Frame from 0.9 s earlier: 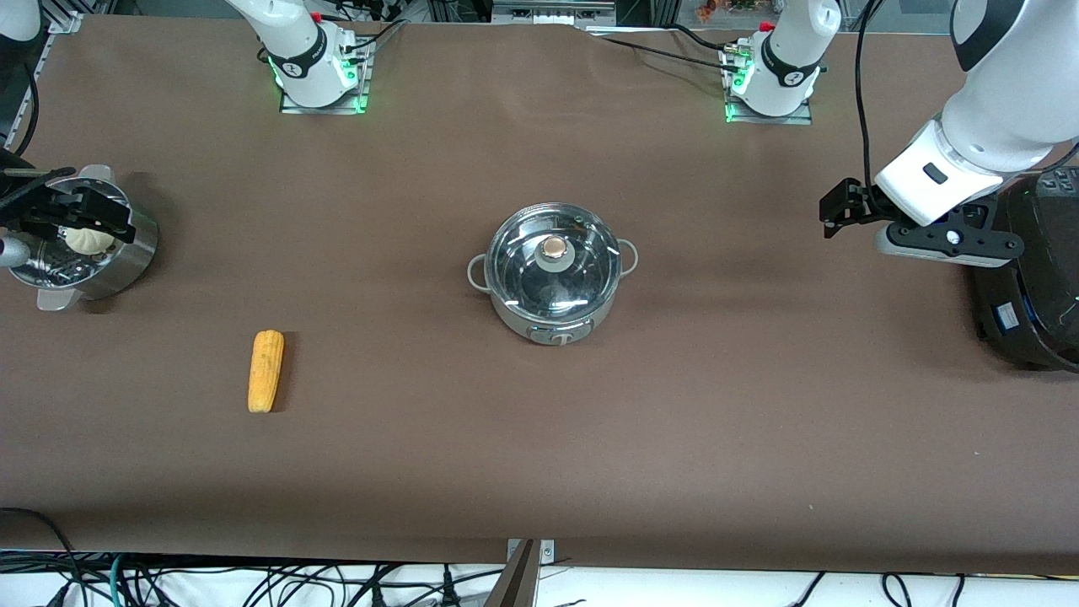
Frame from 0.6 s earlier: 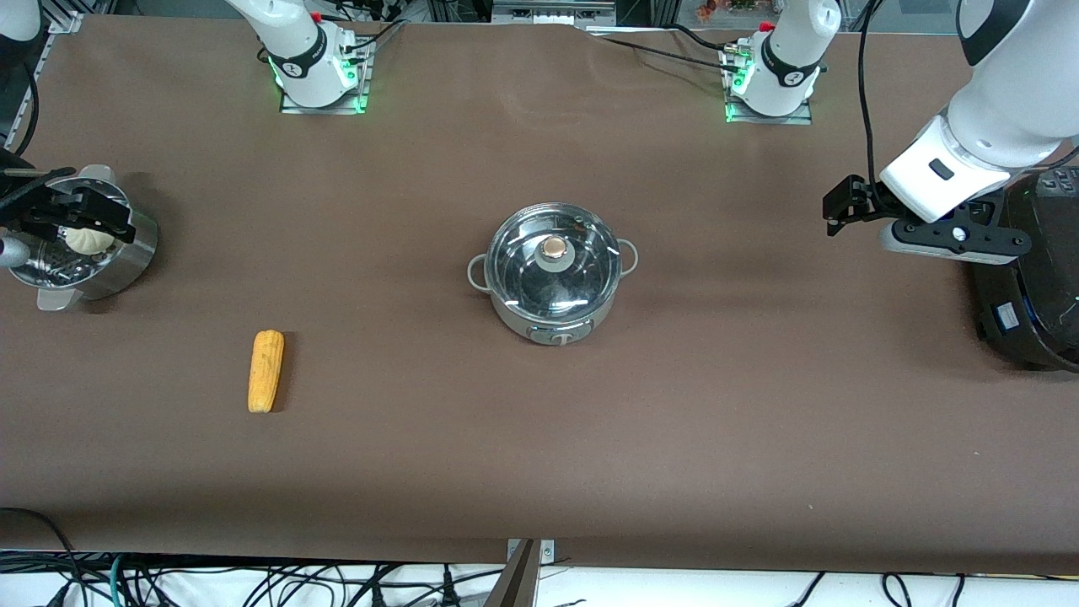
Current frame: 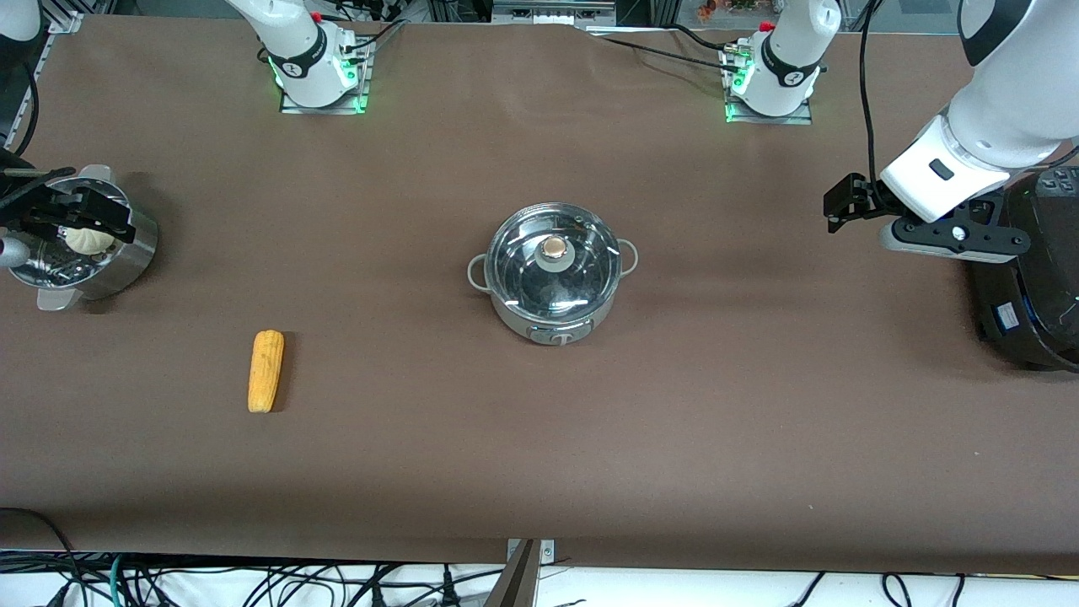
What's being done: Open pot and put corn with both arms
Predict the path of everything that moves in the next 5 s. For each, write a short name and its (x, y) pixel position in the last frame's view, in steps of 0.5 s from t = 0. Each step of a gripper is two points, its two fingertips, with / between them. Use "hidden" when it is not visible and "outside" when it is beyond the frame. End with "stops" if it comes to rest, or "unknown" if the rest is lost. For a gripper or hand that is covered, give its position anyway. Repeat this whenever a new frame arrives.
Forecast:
yellow corn cob: (265, 371) (265, 371) (265, 371) (265, 371) (265, 371) (275, 365) (288, 358) (302, 351) (435, 293) (539, 270) (537, 273)
glass pot lid with knob: (553, 261) (553, 261) (553, 261) (553, 261) (553, 261) (610, 278) (686, 301) (763, 323) stops
robot's left gripper: (832, 226)/(902, 235) (830, 224)/(899, 233) (660, 237)/(720, 244) (533, 249)/(584, 249) (534, 252)/(575, 254) (541, 255)/(568, 256) (652, 257)/(683, 258) (778, 316)/(806, 322) (758, 314)/(793, 323) (828, 216)/(896, 229) (855, 225)/(925, 222)
robot's right gripper: (57, 236)/(128, 237) (55, 236)/(126, 238) (88, 265)/(154, 266) (176, 335)/(227, 335) (223, 362)/(268, 363) (240, 368)/(283, 369) (259, 368)/(282, 369) (280, 356)/(299, 356) (441, 281)/(460, 282) (532, 264)/(550, 264) (524, 272)/(558, 273)

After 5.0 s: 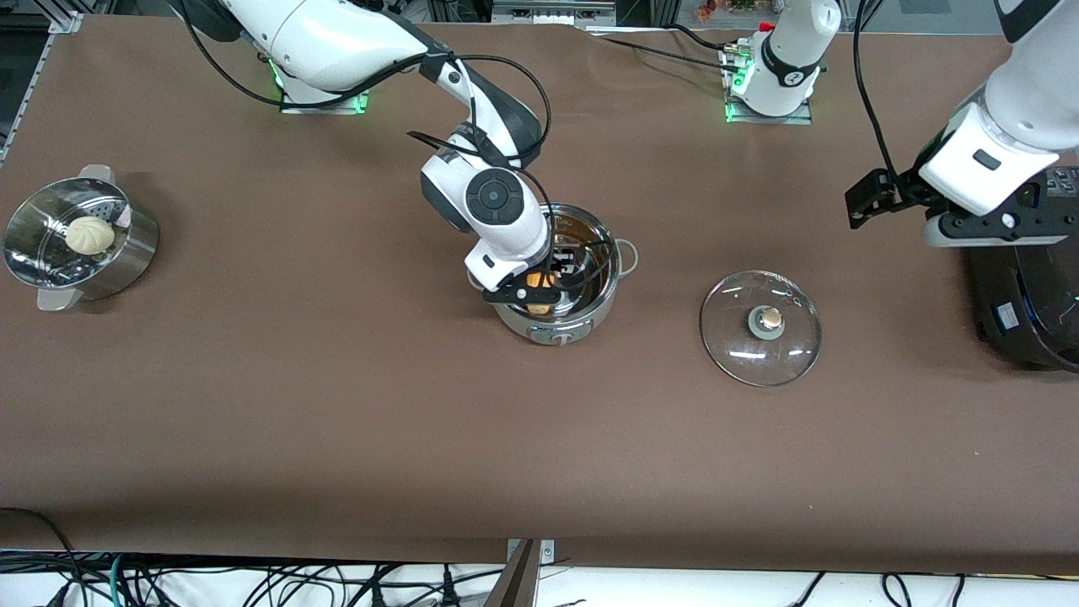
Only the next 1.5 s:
robot's right gripper: (526, 272)/(557, 273) (412, 264)/(469, 275) (132, 286)/(185, 314) (19, 231)/(82, 244)

